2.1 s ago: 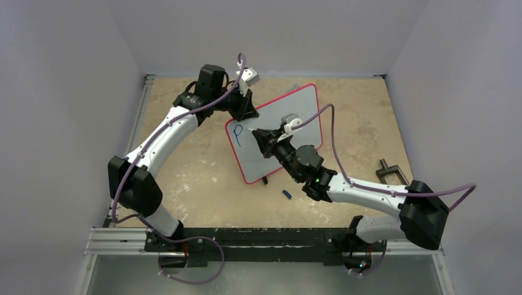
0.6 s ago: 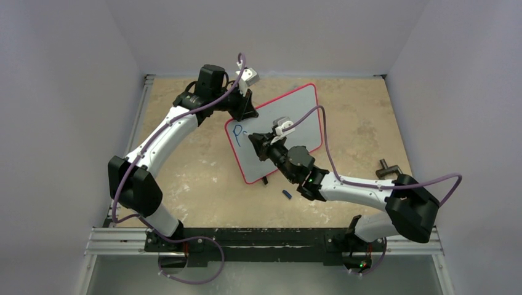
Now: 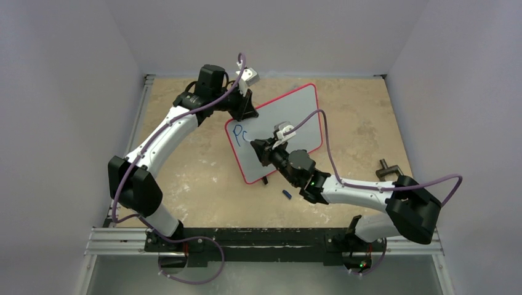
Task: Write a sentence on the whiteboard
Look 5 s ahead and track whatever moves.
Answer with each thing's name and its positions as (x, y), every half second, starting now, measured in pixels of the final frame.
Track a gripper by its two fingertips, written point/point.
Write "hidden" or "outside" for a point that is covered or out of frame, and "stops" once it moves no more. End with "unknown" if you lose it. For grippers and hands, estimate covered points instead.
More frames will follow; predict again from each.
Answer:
white marker pen: (254, 143) (258, 144) (255, 137) (253, 136) (253, 135) (256, 134) stops
robot's right gripper: (253, 140)/(255, 139) (256, 140)/(258, 139) (253, 131)/(255, 130) (252, 131)/(254, 130) (250, 133)/(252, 132) (254, 131)/(256, 130) (259, 129)/(261, 128) stops

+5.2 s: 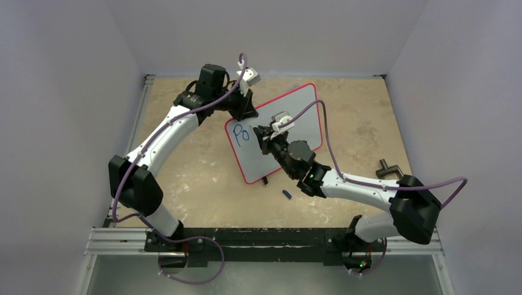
white marker pen: (258, 131) (256, 132) (257, 135) (259, 136) (263, 136) (264, 138) (264, 138) (262, 141) (261, 143) (263, 137) (266, 132)
robot's right gripper: (256, 126)/(258, 125) (255, 127)/(257, 126) (255, 132)/(257, 131) (257, 132)/(260, 131) (261, 132)/(263, 131) (263, 134)/(265, 133) (263, 135)/(265, 134) (261, 137)/(263, 136) (258, 140)/(260, 139) (259, 138)/(261, 137) (264, 128)/(266, 127)

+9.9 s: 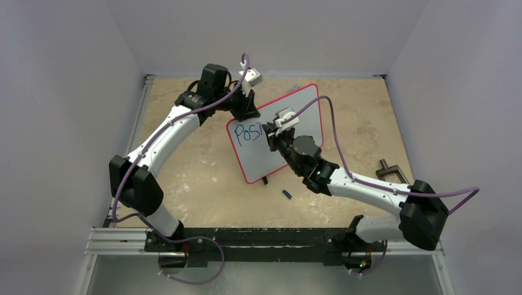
robot's right gripper: (265, 123)/(267, 122) (270, 120)/(273, 119) (269, 124)/(271, 123) (267, 124)/(270, 123) (268, 124)/(270, 123) (271, 122)/(273, 121) (274, 121)/(277, 120) (274, 118)/(277, 117) (270, 116)/(272, 115) (269, 116)/(272, 115) (268, 121)/(270, 120)

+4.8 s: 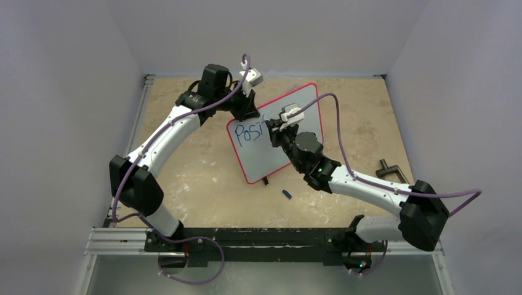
white marker pen: (270, 124) (270, 128) (272, 132) (273, 133) (274, 132) (273, 129) (275, 125) (278, 122) stops
robot's right gripper: (268, 120)/(270, 119) (269, 124)/(271, 123) (271, 128)/(273, 127) (272, 129)/(274, 129) (273, 129)/(275, 128) (272, 124)/(274, 123) (274, 123)/(276, 122) (279, 118)/(281, 117) (280, 114)/(282, 113) (279, 116)/(282, 115) (277, 118)/(279, 117)

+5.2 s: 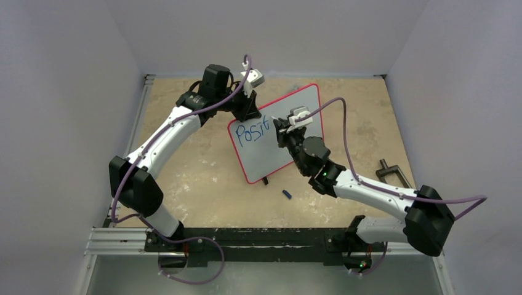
white marker pen: (277, 122) (277, 127) (282, 133) (282, 128) (276, 121) (274, 119) (277, 117) (280, 117) stops
robot's right gripper: (276, 119)/(279, 118) (277, 123)/(279, 122) (281, 132)/(283, 131) (282, 122)/(284, 122) (274, 117)/(277, 117) (273, 115)/(275, 114) (275, 114)/(278, 113) (281, 112)/(283, 111) (283, 112)/(285, 112) (281, 113)/(283, 112) (283, 117)/(286, 117)

